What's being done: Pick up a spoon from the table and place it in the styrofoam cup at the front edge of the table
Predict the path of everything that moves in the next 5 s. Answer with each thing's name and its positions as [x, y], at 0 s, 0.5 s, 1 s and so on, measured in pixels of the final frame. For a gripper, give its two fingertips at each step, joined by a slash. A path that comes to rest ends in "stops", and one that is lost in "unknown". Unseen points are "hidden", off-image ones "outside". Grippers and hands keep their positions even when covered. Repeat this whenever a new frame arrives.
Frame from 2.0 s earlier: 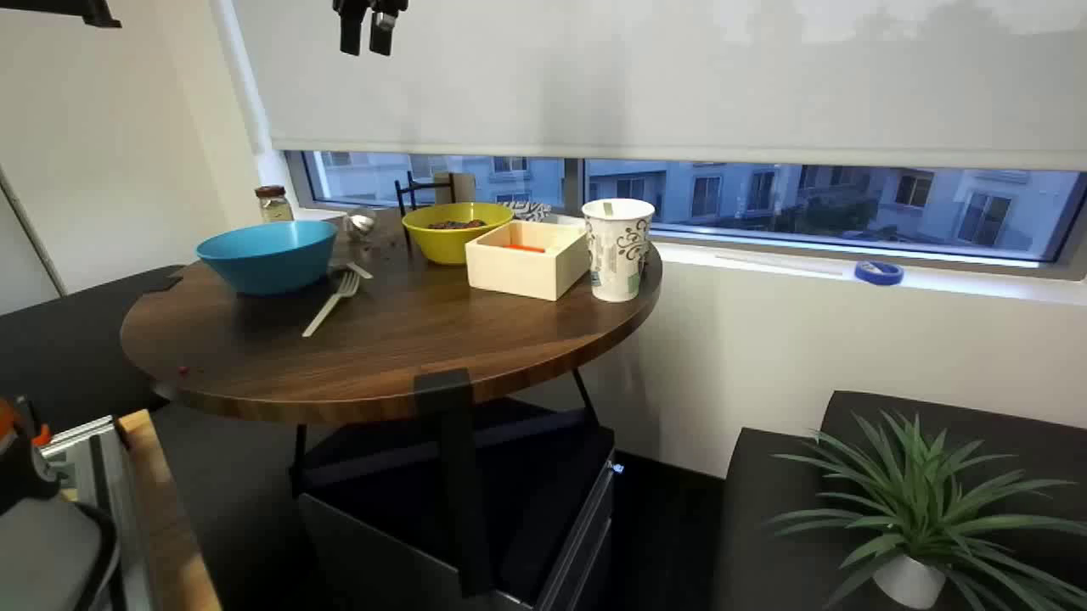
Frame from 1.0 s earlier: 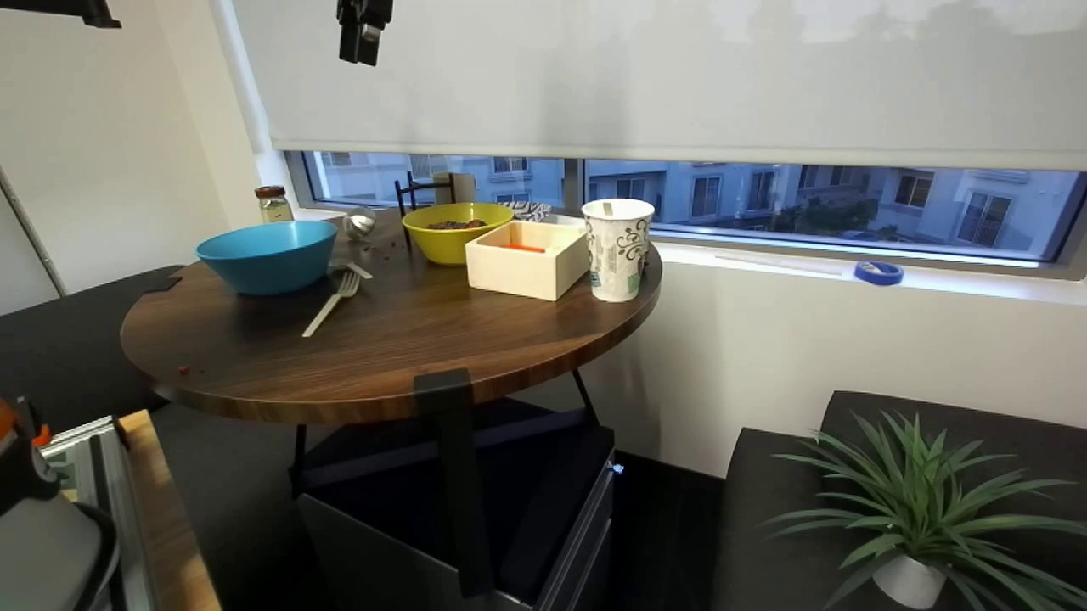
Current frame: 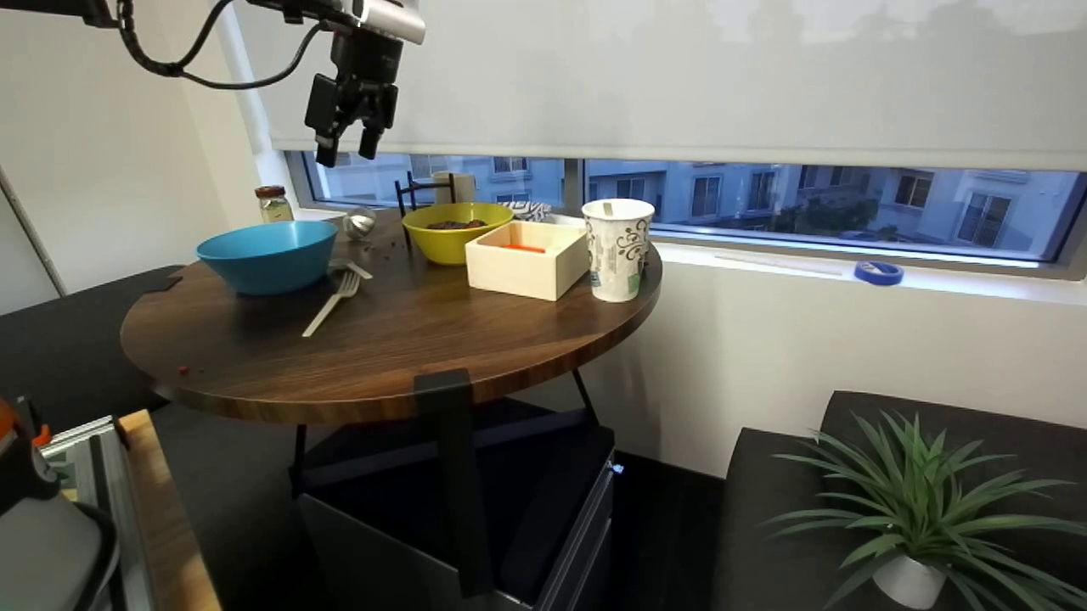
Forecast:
white plastic spoon: [343, 266] [343, 266] [343, 266] [343, 266] [343, 266] [343, 266] [343, 266] [343, 266] [355, 260] [358, 253] [376, 225]
blue bowl: [268, 256] [268, 256] [268, 256] [268, 256] [268, 256] [268, 256] [268, 256] [268, 256] [242, 265] stops
gripper: [328, 167]/[365, 160] [346, 185]/[387, 171] [342, 193]/[383, 181] [335, 222]/[376, 210] [321, 250]/[363, 239] [318, 262]/[357, 252] [331, 268]/[366, 258] [335, 277]/[358, 270] [351, 274]/[353, 273] [356, 265]/[359, 265] [367, 241]/[370, 240]

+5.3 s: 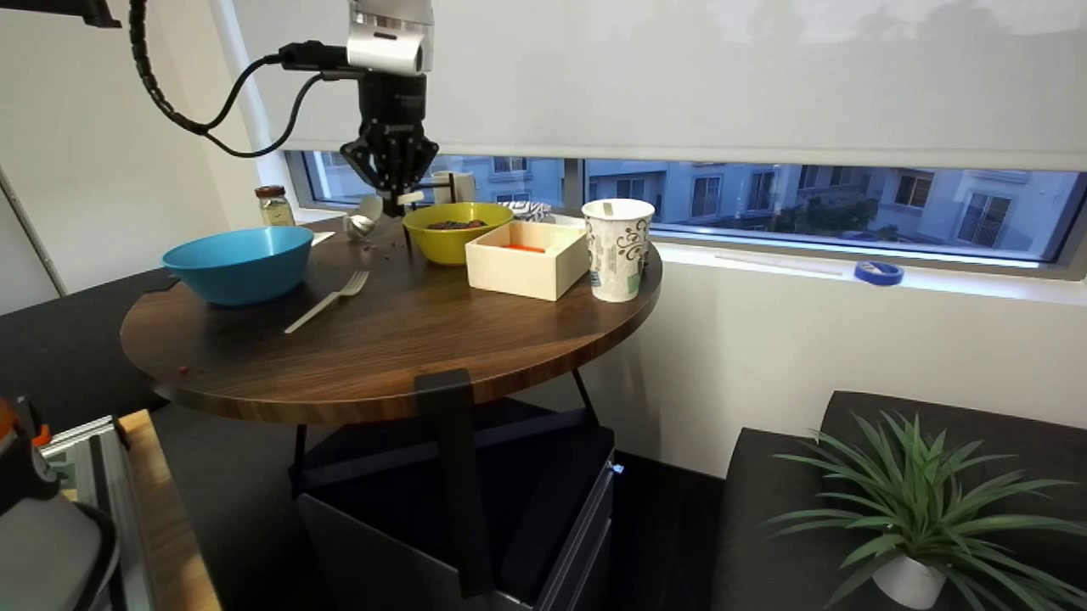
white plastic spoon: [391, 204] [417, 143] [487, 100] [520, 101] [553, 103] [584, 109] [608, 137] [626, 176] [622, 246] stops
gripper: [391, 217]/[394, 216] [420, 157]/[425, 157] [491, 112]/[495, 111] [499, 121]/[503, 120] [538, 107]/[542, 106] [599, 112]/[602, 112] [626, 137]/[629, 137] [633, 174]/[636, 174] [621, 180]/[641, 180] [532, 122]/[580, 137] [488, 54]/[523, 83]

